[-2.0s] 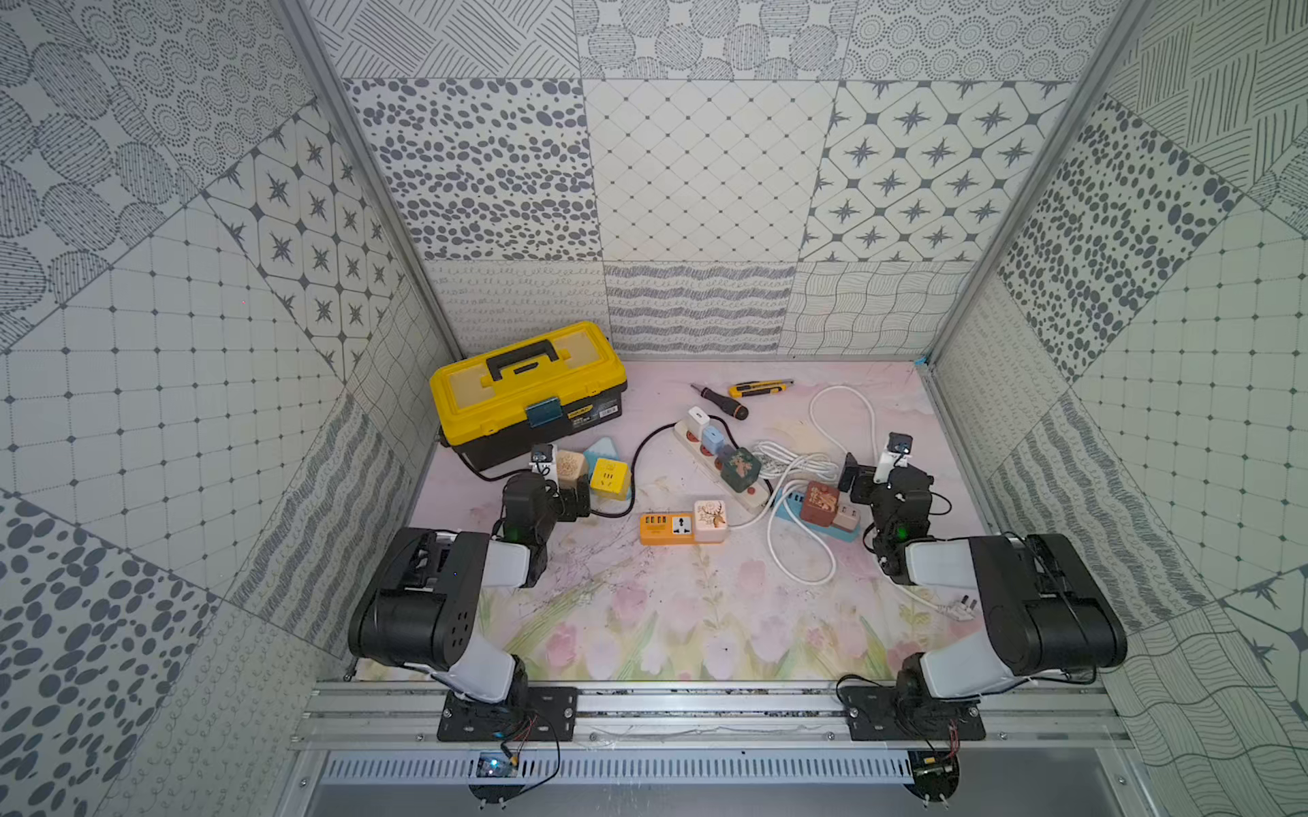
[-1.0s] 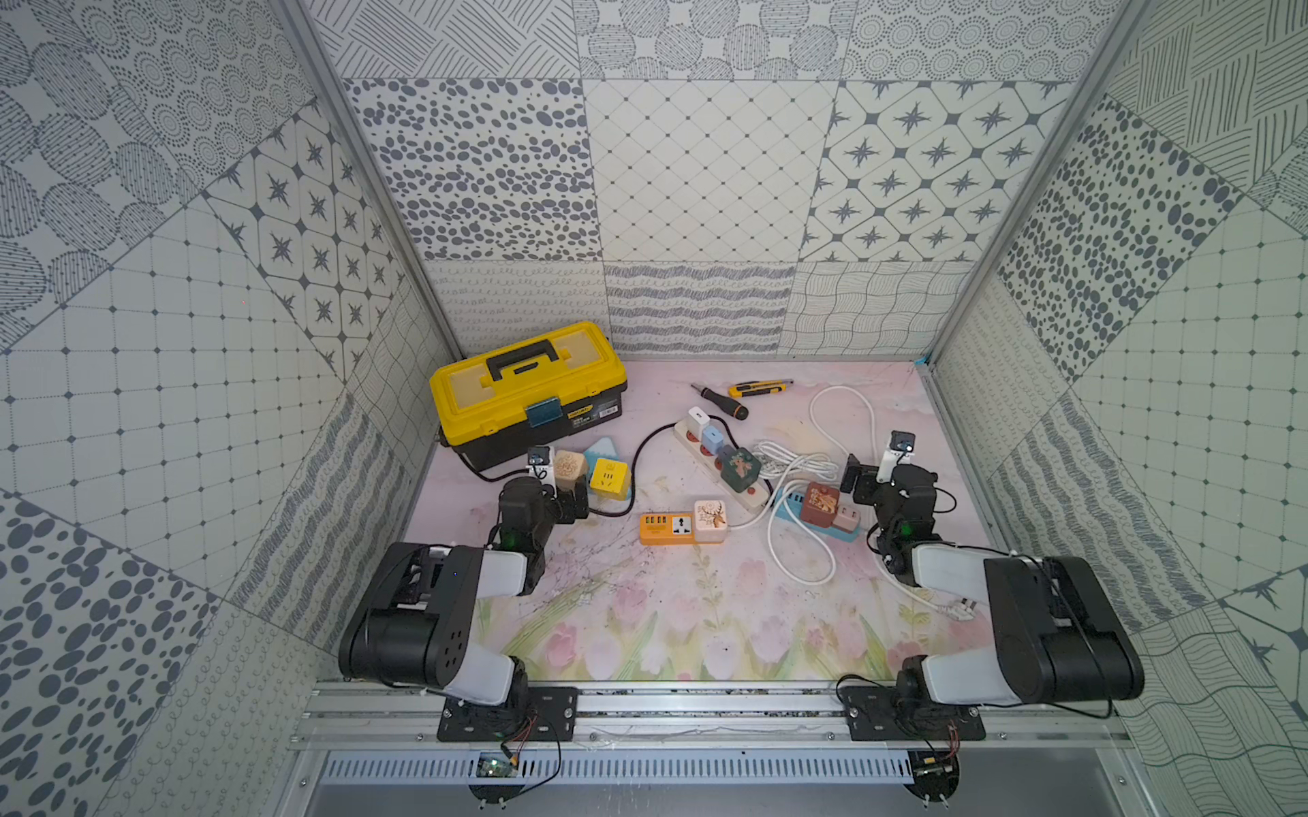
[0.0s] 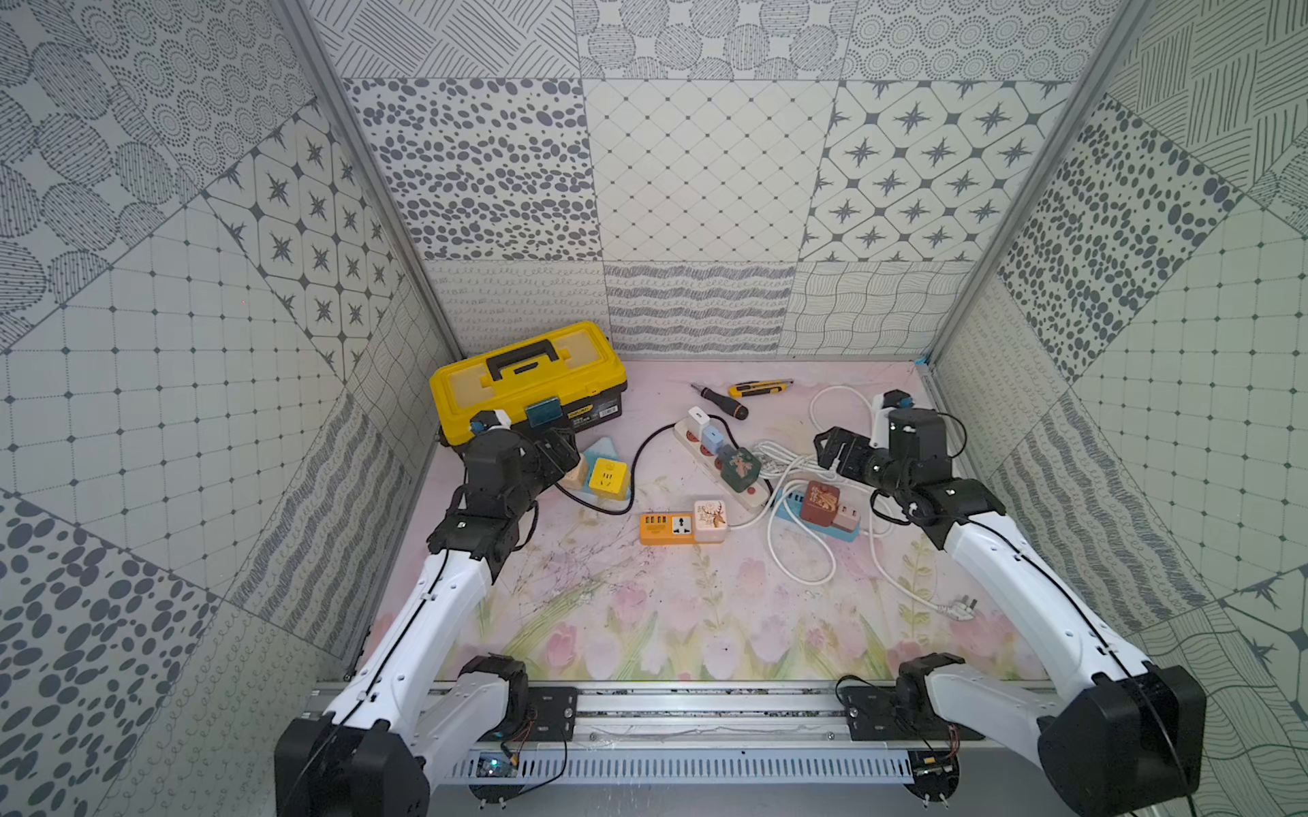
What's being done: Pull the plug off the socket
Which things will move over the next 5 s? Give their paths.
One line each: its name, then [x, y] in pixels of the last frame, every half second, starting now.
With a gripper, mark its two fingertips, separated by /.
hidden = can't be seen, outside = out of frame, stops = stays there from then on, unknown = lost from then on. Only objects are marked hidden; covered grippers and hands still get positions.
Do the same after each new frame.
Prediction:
left gripper: [572, 437]/[578, 466] [638, 475]/[641, 506] [663, 496]/[662, 526] [668, 507]/[662, 536] [668, 513]/[662, 541] [671, 516]/[666, 543] [674, 515]/[671, 543] [677, 515]/[674, 543] [683, 516]/[679, 543] [687, 494]/[683, 522] [678, 438]/[676, 467]
right gripper: [826, 431]/[820, 462] [737, 477]/[734, 512] [700, 496]/[699, 531] [690, 502]/[690, 535] [691, 506]/[691, 537] [691, 509]/[691, 539] [692, 509]/[692, 539] [693, 503]/[694, 534] [693, 489]/[696, 519] [702, 508]/[712, 540] [691, 575]/[714, 606]

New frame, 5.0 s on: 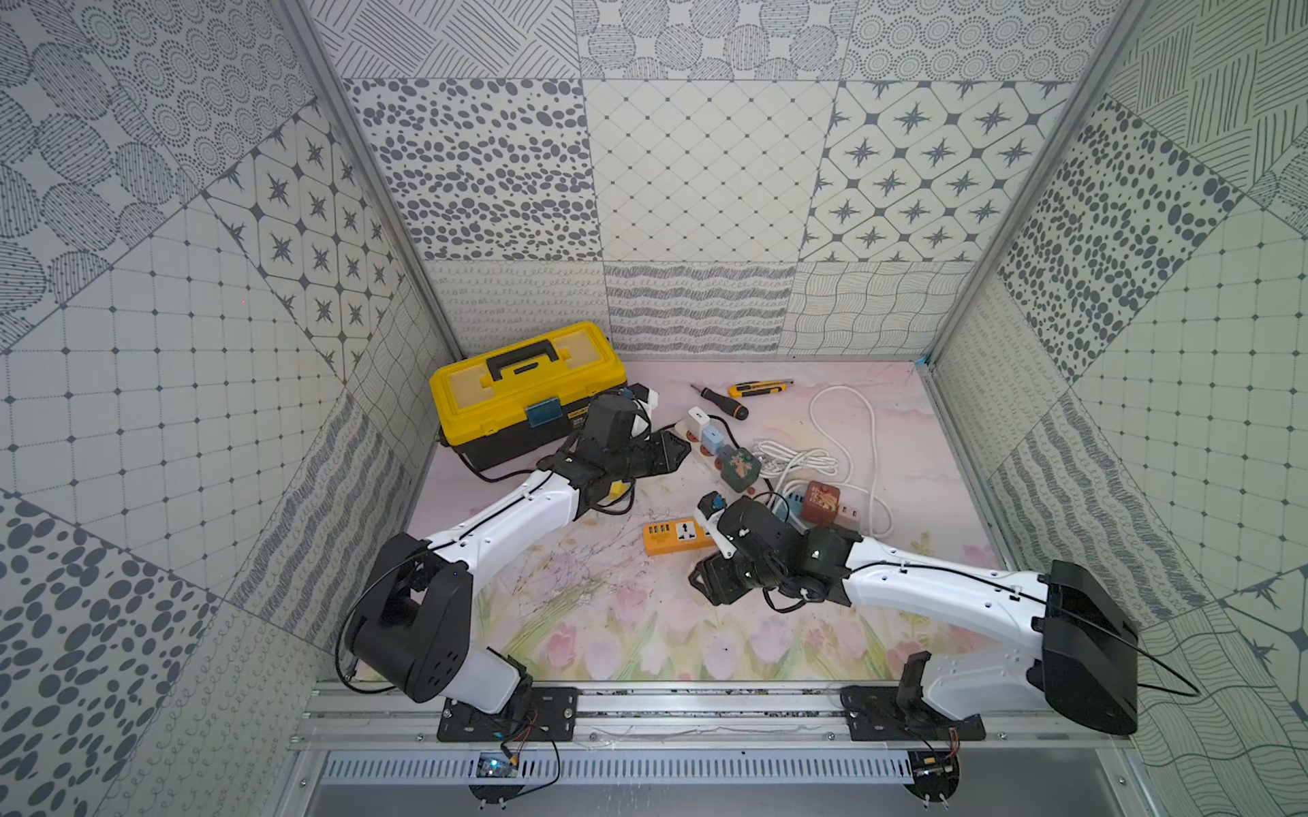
pink cube plug: hidden [676, 594] [685, 598] [689, 600] [689, 600] [689, 600] [691, 603] [702, 614] stops
left gripper: [681, 437]/[679, 466] [649, 452]/[641, 481] [628, 461]/[614, 490] [631, 465]/[623, 493] [632, 473]/[625, 502] [634, 477]/[625, 508] [630, 482]/[622, 513] [631, 484]/[623, 515] [622, 473]/[618, 505] [621, 476]/[615, 509] [621, 498]/[601, 529]
right gripper: [693, 574]/[715, 605] [672, 591]/[700, 623] [666, 605]/[697, 639] [685, 571]/[709, 612] [703, 545]/[721, 588] [685, 562]/[705, 600] [678, 570]/[697, 604] [646, 520]/[668, 549] [636, 517]/[666, 543] [625, 514]/[654, 539] [634, 478]/[654, 498]

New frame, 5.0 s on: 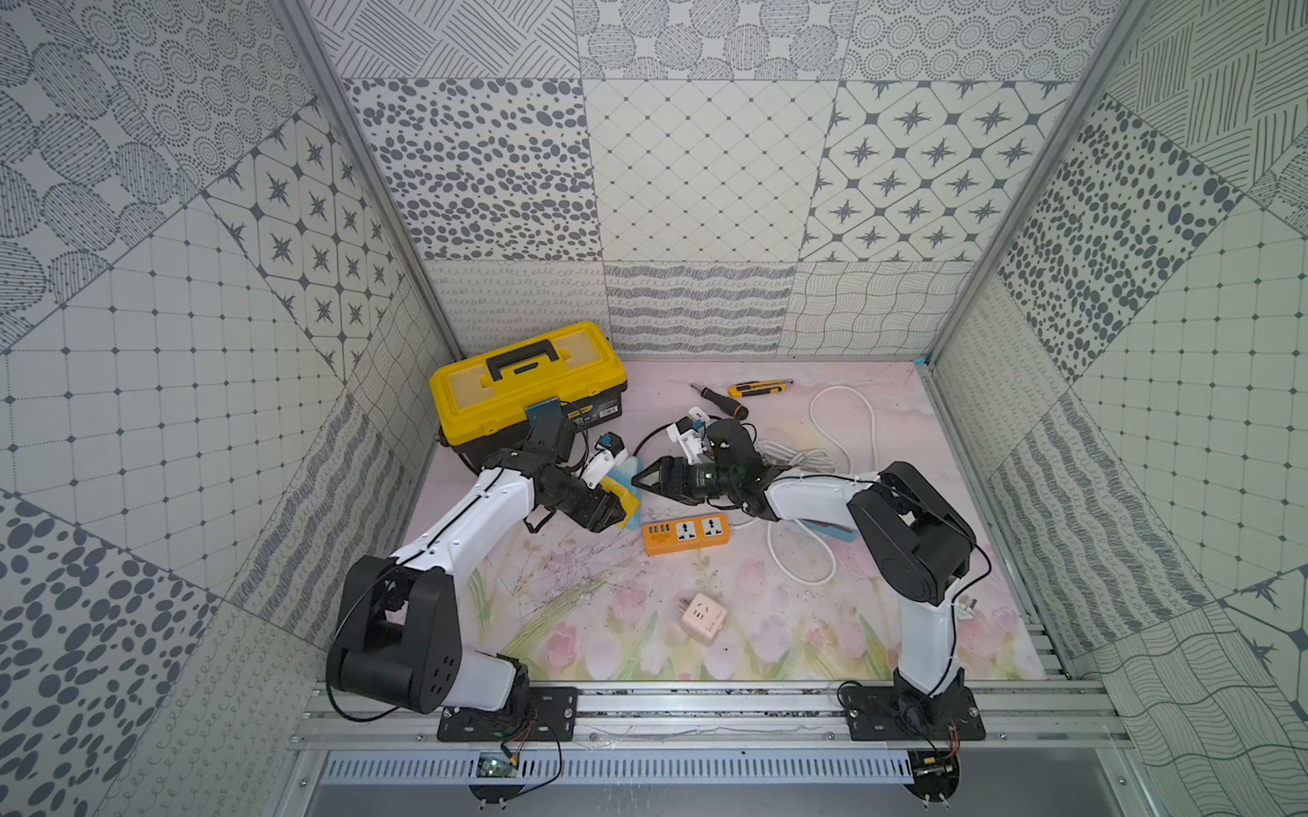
yellow cube plug: [617, 500] [615, 515] [615, 519] [613, 513] [611, 506] [609, 495] [613, 483] [607, 500] [620, 565] [617, 580] [604, 575]
left gripper: [621, 498]/[601, 529] [617, 517]/[595, 547] [615, 521]/[591, 549] [615, 515]/[591, 543] [615, 510]/[591, 536] [615, 500]/[591, 526] [620, 488]/[601, 517] [610, 489]/[603, 521] [630, 547]/[608, 582] [631, 562]/[601, 596] [617, 554]/[584, 591]

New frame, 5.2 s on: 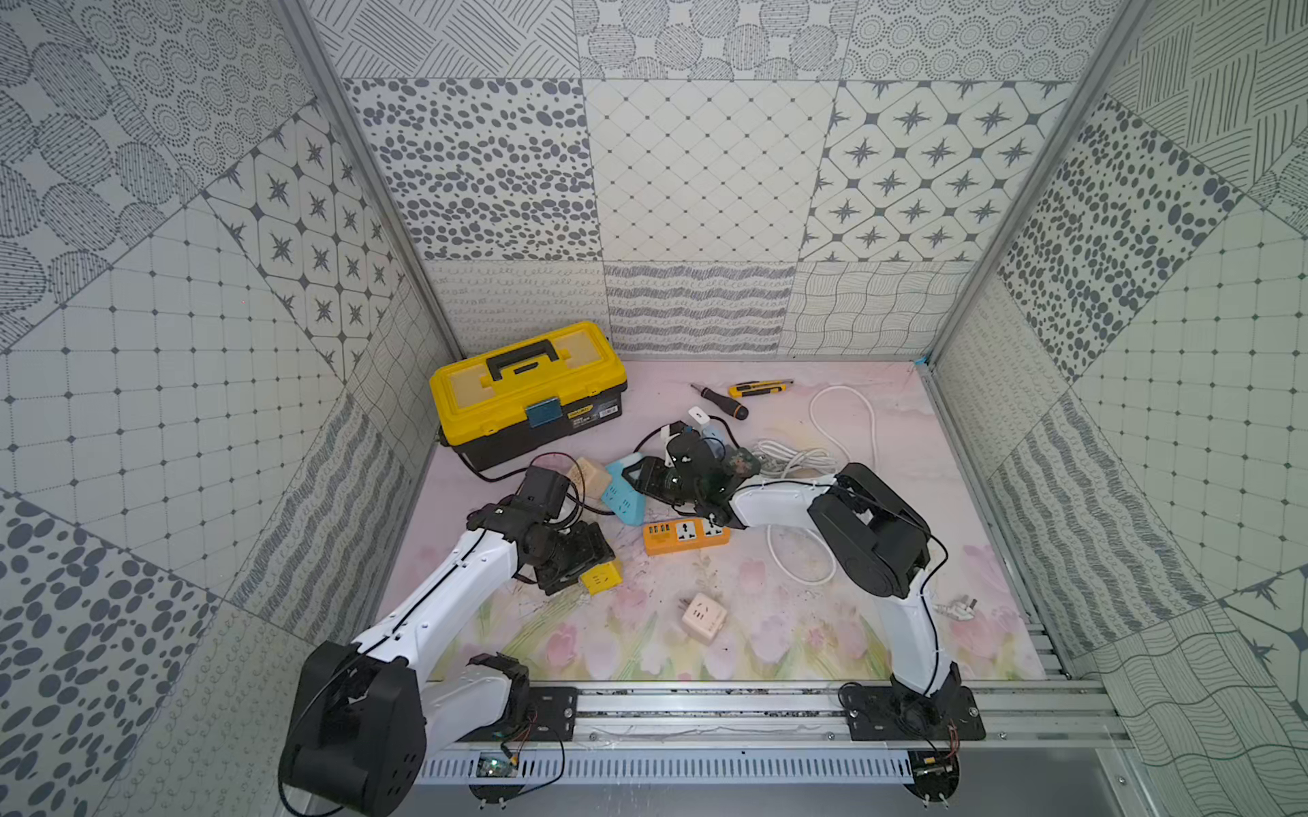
yellow cube plug: [599, 572] [604, 552] stops
left gripper: [611, 549]/[576, 588] [603, 514]/[581, 551] [598, 462]/[593, 494] [603, 468]/[584, 496] stops

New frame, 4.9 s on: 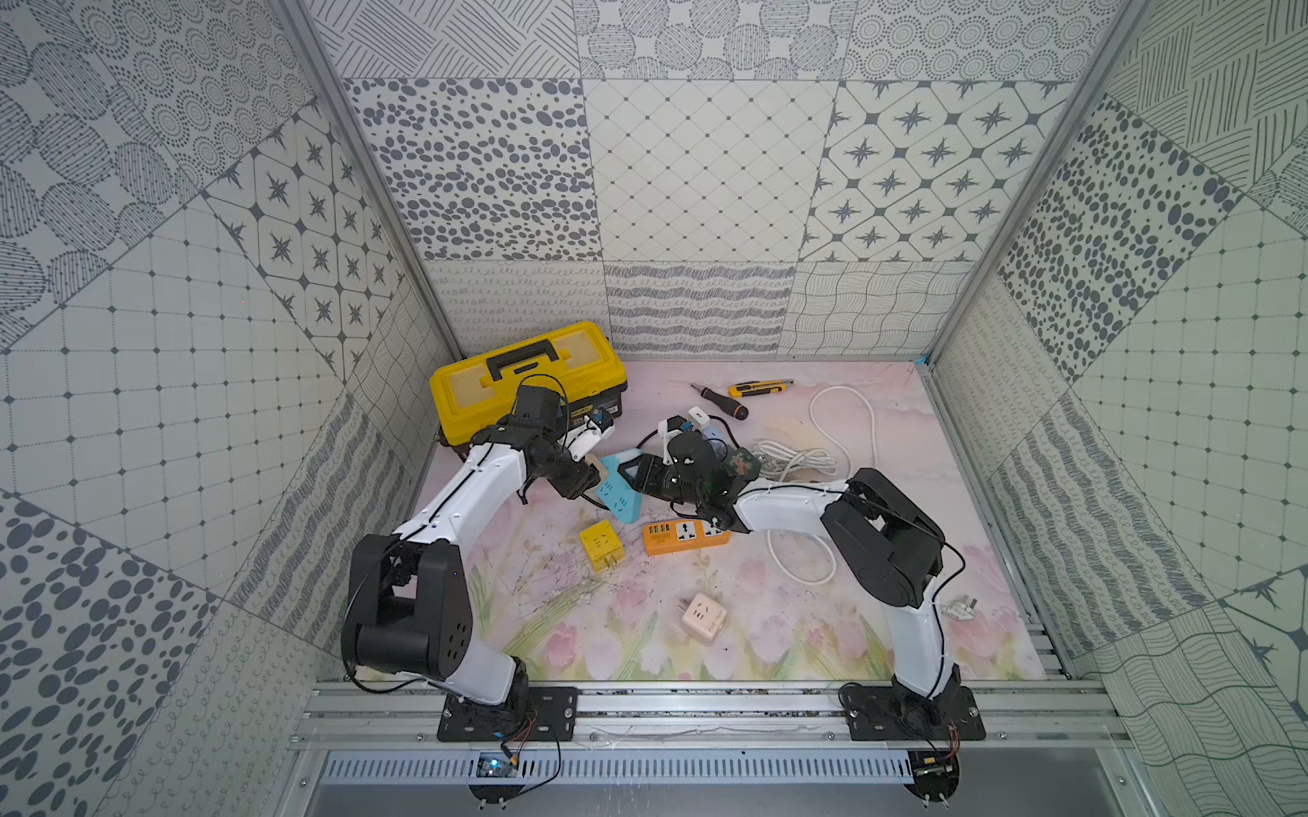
beige cube plug: [587, 472] [589, 473] [589, 474] [593, 474] [595, 473] [607, 476] [560, 490] [515, 522] [531, 541] stops
left gripper: [599, 476]/[576, 498] [601, 477]/[579, 500] [601, 478]/[580, 502] [609, 478]/[589, 502] [608, 474]/[585, 500] [618, 476]/[595, 502] [572, 484]/[552, 514] [528, 505]/[510, 542] [530, 521]/[513, 570] [524, 507]/[502, 570] [558, 484]/[528, 539]
right gripper: [619, 468]/[644, 496] [618, 470]/[644, 497] [617, 472]/[644, 498] [621, 472]/[646, 500] [625, 465]/[648, 491] [634, 458]/[651, 485] [643, 455]/[657, 482] [659, 453]/[667, 482] [685, 466]/[686, 499] [716, 465]/[717, 500] [756, 460]/[758, 495]

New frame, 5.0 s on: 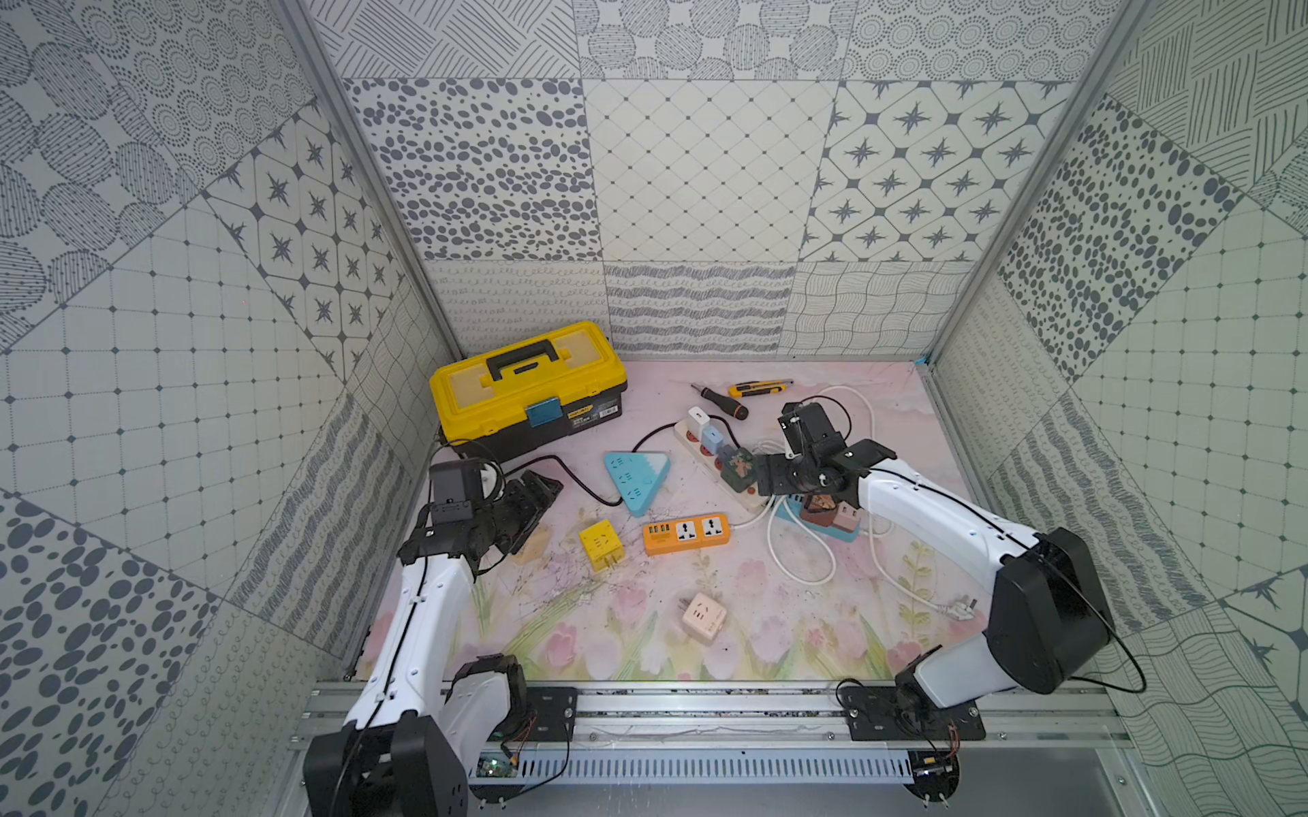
reddish-brown cube plug: [820, 502] [820, 502] [820, 502] [820, 502] [820, 502] [820, 502] [820, 502] [820, 502] [807, 474] [818, 474] [824, 486]
left gripper: [560, 482]/[529, 537] [646, 492]/[623, 525] [723, 495]/[710, 523] [757, 495]/[747, 522] [769, 493]/[759, 520] [774, 490]/[764, 517] [799, 492]/[787, 517] [799, 494]/[787, 519] [799, 494]/[787, 519] [802, 489]/[791, 516] [803, 482]/[795, 511]
right gripper: [758, 460]/[760, 494] [742, 451]/[746, 488] [821, 468]/[815, 504] [826, 490]/[835, 523] [809, 505]/[834, 532] [804, 501]/[828, 525] [805, 504]/[832, 529] [805, 504]/[832, 529] [797, 478]/[824, 500] [807, 472]/[828, 499] [820, 472]/[828, 507]

